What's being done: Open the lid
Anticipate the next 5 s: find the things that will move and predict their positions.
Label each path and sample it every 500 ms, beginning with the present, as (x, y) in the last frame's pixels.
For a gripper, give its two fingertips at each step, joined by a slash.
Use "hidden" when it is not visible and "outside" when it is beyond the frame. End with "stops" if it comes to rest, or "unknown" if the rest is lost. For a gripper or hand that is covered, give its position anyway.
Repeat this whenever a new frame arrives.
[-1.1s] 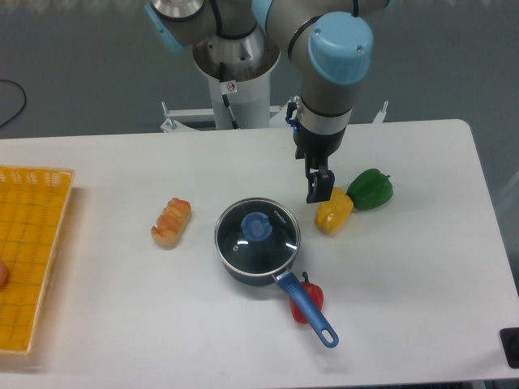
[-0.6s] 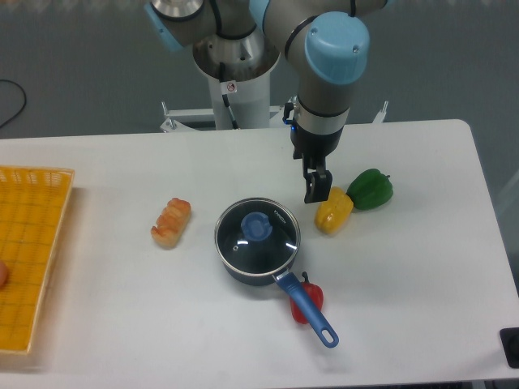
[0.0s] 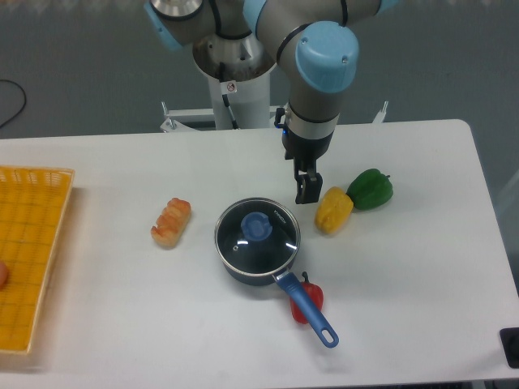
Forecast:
gripper: (301, 201)/(290, 160) (299, 198)/(283, 159) (291, 203)/(273, 164) (286, 231)/(271, 190) (273, 238)/(256, 200) (269, 243)/(252, 205) (264, 248)/(248, 210) (265, 247)/(249, 209) (265, 249)/(250, 214) stops

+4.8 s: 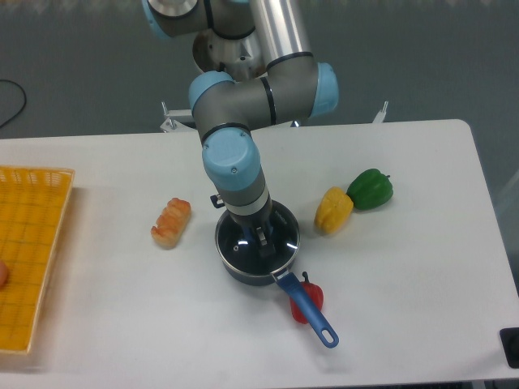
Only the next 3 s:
glass pot lid with blue knob: (257, 236) (258, 237) (258, 237) (257, 237) (260, 236) (270, 236) (290, 233)
gripper: (267, 247)/(254, 214) (265, 243)/(255, 217) (265, 242)/(256, 217) (265, 241)/(255, 215) (270, 239)/(259, 213) (279, 240)/(268, 215) (302, 237)/(291, 212)

